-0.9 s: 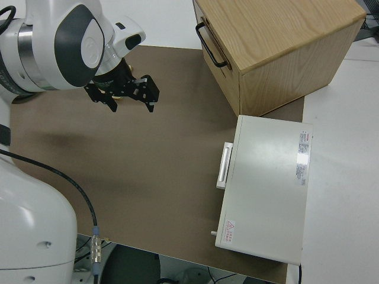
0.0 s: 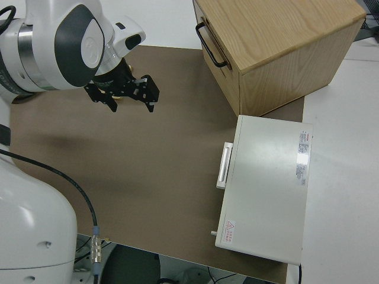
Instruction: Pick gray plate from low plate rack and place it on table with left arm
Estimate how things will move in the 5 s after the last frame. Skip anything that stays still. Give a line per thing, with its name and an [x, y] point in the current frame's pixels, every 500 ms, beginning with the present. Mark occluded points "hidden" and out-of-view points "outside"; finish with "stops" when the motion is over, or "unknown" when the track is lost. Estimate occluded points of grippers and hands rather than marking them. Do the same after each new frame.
gray plate: hidden hidden hidden hidden hidden hidden hidden hidden hidden [0, 122] [11, 123]

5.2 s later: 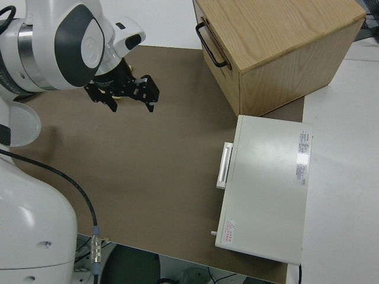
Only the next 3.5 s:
gray plate: [17, 124] [26, 135] [29, 139] [30, 141] stops

